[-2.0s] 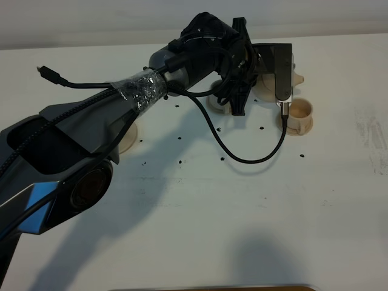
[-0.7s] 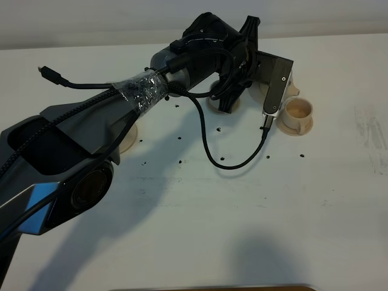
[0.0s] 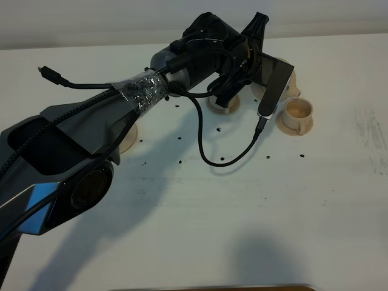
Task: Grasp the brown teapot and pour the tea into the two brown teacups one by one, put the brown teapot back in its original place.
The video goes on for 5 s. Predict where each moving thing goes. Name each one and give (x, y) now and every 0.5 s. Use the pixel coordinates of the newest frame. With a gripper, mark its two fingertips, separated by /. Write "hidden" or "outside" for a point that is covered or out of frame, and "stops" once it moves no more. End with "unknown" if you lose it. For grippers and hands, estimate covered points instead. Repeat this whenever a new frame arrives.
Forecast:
brown teapot: (272, 79) (272, 78) (274, 75) (277, 73) (282, 70) (285, 68) (283, 67) stops
black robot gripper: (251, 67)/(247, 75) (252, 63)/(247, 71) (256, 60)/(251, 68) (260, 57)/(255, 64) (266, 54)/(260, 61) (270, 52)/(264, 59) (269, 51)/(263, 58) stops

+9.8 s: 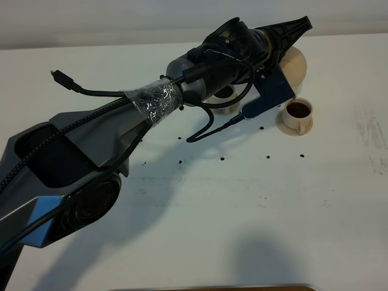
brown teapot: (284, 68) (285, 70) (287, 72) (290, 67) (280, 71) (270, 81) (266, 89) (258, 98) (254, 116) (257, 128) (261, 122)
black robot gripper: (275, 51)/(267, 56) (274, 53)/(267, 59) (272, 56)/(266, 62) (270, 58)/(266, 67) (256, 74)/(258, 82) (245, 90)/(250, 98) (241, 99)/(247, 106) (235, 108)/(241, 115) (233, 126)/(239, 132) (234, 138)/(241, 145) (237, 134)/(244, 141)

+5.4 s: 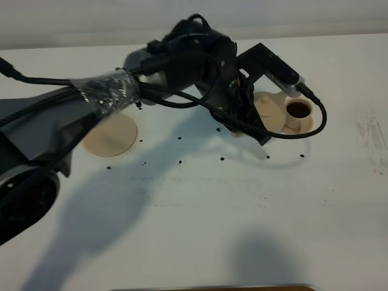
brown teapot: (264, 113) (236, 96) (196, 79) (134, 99) (87, 119) (83, 124) (95, 129) (99, 132) (101, 131) (103, 131) (104, 130)
black robot gripper: (238, 126)/(245, 132) (212, 109)/(219, 115) (173, 94)/(181, 100) (112, 118)/(121, 123) (69, 140)/(78, 144) (69, 144)/(78, 147) (81, 149)/(90, 151) (83, 152)/(93, 154) (85, 151)/(95, 153) (87, 150)/(97, 152) (83, 146)/(94, 149)

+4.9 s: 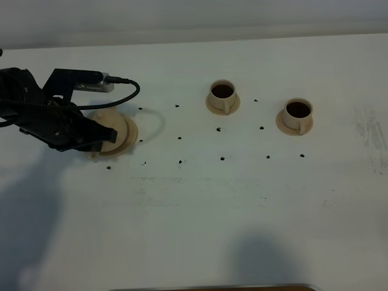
black robot gripper: (89, 149)/(98, 151) (57, 135)/(69, 137) (26, 121)/(41, 123) outside outside outside outside outside outside outside outside

